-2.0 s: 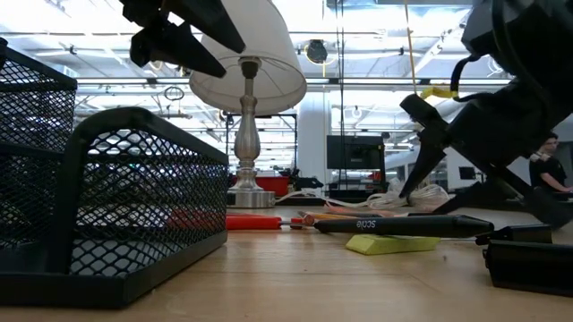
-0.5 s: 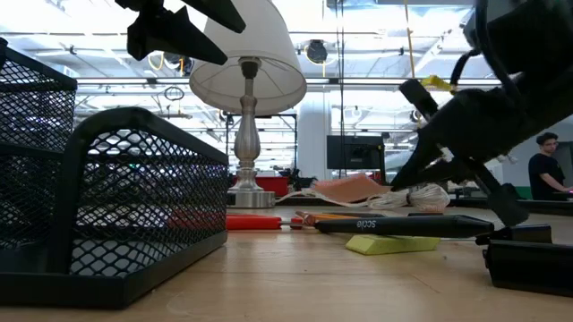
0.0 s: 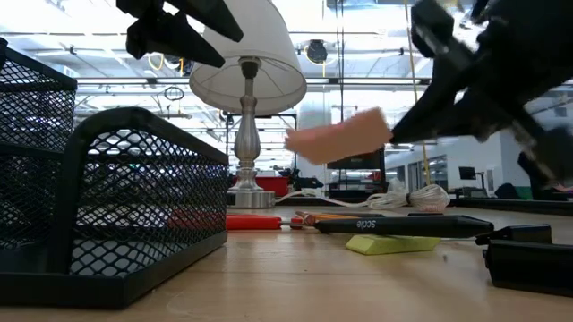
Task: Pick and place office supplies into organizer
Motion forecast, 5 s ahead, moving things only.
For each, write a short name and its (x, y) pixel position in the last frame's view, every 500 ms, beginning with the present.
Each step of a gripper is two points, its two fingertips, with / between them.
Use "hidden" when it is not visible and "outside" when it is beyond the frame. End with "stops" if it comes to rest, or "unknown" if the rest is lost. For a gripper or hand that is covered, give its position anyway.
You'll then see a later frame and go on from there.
pink sticky note pad: (339, 137) (278, 131) (184, 75) (118, 51) (76, 166) (64, 134) (69, 179) (73, 224) (76, 250) stops
black pen: (405, 226) (405, 226) (405, 226) (405, 226) (442, 233) stops
robot's left gripper: (225, 63)/(241, 38) (227, 51)/(244, 25) (226, 45)/(242, 20) (226, 44)/(242, 18) (225, 41)/(240, 13) (223, 37)/(237, 8) (227, 30)/outside (227, 31)/outside (228, 33)/(242, 4) (227, 37)/(241, 9) (225, 67)/(239, 47)
robot's right gripper: (388, 132)/(388, 132) (344, 140)/(344, 140) (288, 102)/(288, 102) (245, 85)/(245, 85) (207, 135)/(207, 135) (207, 131)/(206, 129) (217, 143)/(203, 110) (270, 92)/(266, 64) (369, 50)/(369, 44) (396, 58)/(397, 65) (431, 48)/(425, 57)

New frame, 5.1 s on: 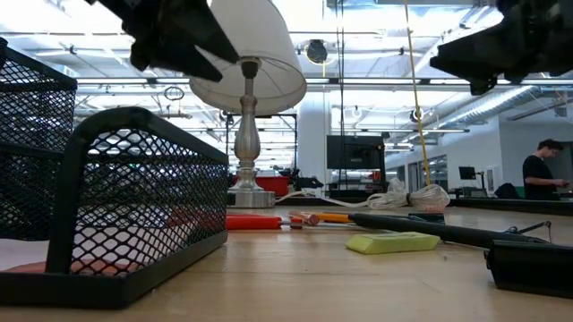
red-handled scissors: (261, 221) (261, 221) (261, 221) (261, 221) (261, 221) (261, 221) (261, 221) (261, 221) (260, 221) (255, 168) (244, 95)
black pen: (369, 216) (369, 216) (369, 216) (369, 216) (369, 216) (369, 216) (369, 216) (373, 216) (380, 218) stops
robot's left gripper: (224, 79)/(238, 61) (234, 75)/(248, 53) (236, 79)/(249, 57) (212, 131)/(218, 114) (196, 166)/(202, 156) (183, 208)/(185, 200) (191, 209)/(195, 203) (188, 232)/(191, 230) (192, 225)/(192, 225) (199, 191)/(199, 191) (186, 120)/(185, 118)
robot's right gripper: (439, 44)/(432, 54) (455, 39)/(448, 46) (450, 63)/(449, 66) stops

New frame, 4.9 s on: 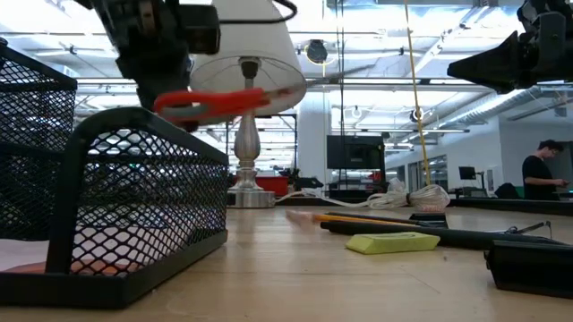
red-handled scissors: (251, 98) (215, 87) (197, 73) (208, 55) (261, 30) (264, 40) (266, 45) (261, 49) (253, 57) stops
robot's left gripper: (192, 128)/(192, 126) (160, 114)/(160, 112) (131, 106)/(131, 104) (156, 87)/(156, 85) (225, 61)/(226, 58) (231, 67)/(233, 64) (232, 67)/(235, 63) (230, 67)/(232, 64) (217, 80)/(219, 77) (217, 81)/(219, 79) (222, 76)/(224, 73)
robot's right gripper: (450, 62)/(449, 65) (450, 60)/(449, 64) (450, 61)/(449, 64) (450, 64)/(449, 62) (459, 21)/(455, 28) (470, 5)/(457, 6) outside (271, 29)/(267, 10) (258, 21)/(256, 3) (254, 48)/(251, 31) (252, 46)/(251, 43)

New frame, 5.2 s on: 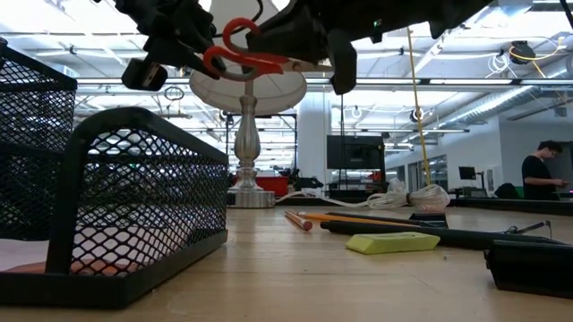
red-handled scissors: (257, 55) hidden hidden hidden hidden (241, 11) (234, 29) (233, 35) stops
robot's left gripper: (221, 76)/(226, 68) (207, 38)/(212, 22) outside outside outside (154, 2)/outside (160, 1)/outside (176, 27)/outside (182, 26)/outside (194, 15)/outside outside
robot's right gripper: (252, 43)/(251, 40) (261, 26)/(261, 24) outside outside outside outside outside outside/(229, 0) outside/(227, 3) outside/(227, 3) outside/(226, 7)

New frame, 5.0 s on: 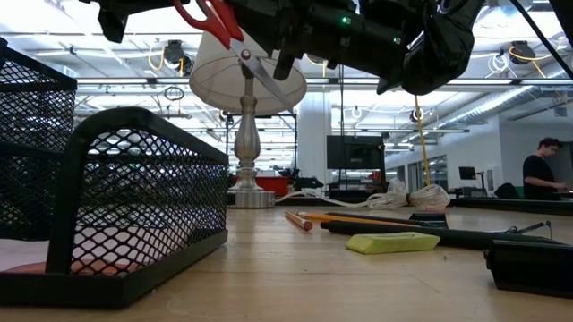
red-handled scissors: (229, 37) (187, 11) (120, 3) (36, 7) (1, 26) (21, 55) (28, 72) (25, 76) stops
robot's right gripper: outside/(226, 7) (263, 15)/(263, 26) (307, 20)/(306, 29) (309, 28)/(308, 36) (307, 41)/(306, 48) (307, 50)/(306, 56) (307, 64)/(306, 70) (310, 125)/(313, 129) (340, 162)/(352, 164) (343, 185)/(353, 181) (336, 195)/(347, 190)

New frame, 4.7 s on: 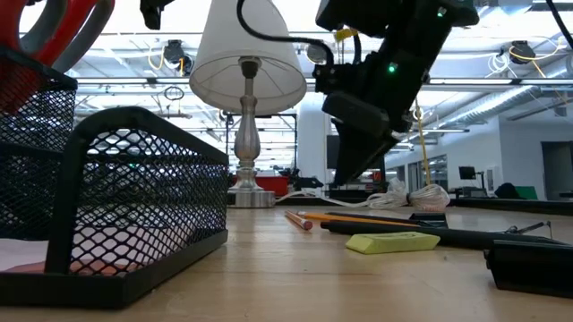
black pen: (383, 219) (385, 219) (393, 218) (398, 216) (395, 214) (393, 208) (392, 208) (393, 214) (393, 217) (394, 214) (393, 205)
yellow pencil: (361, 220) (366, 221) (378, 222) (378, 221) (374, 220) (372, 214) (371, 214) (372, 219) (372, 223) (371, 220) (369, 212)
pencil with pink eraser: (298, 220) (298, 220) (298, 220) (273, 221) hidden hidden hidden hidden hidden hidden hidden
black binder clip: (429, 221) (430, 221) (482, 226) (559, 233) stops
robot's right gripper: (342, 178)/(353, 174) (338, 216)/(349, 208) (339, 216)/(349, 208) (331, 213)/(332, 212) (326, 212)/(327, 210) (323, 201)/(324, 200) (332, 214)/(333, 214) (327, 221)/(328, 220) (325, 218)/(327, 218) (323, 211)/(324, 210) (319, 196)/(320, 197)

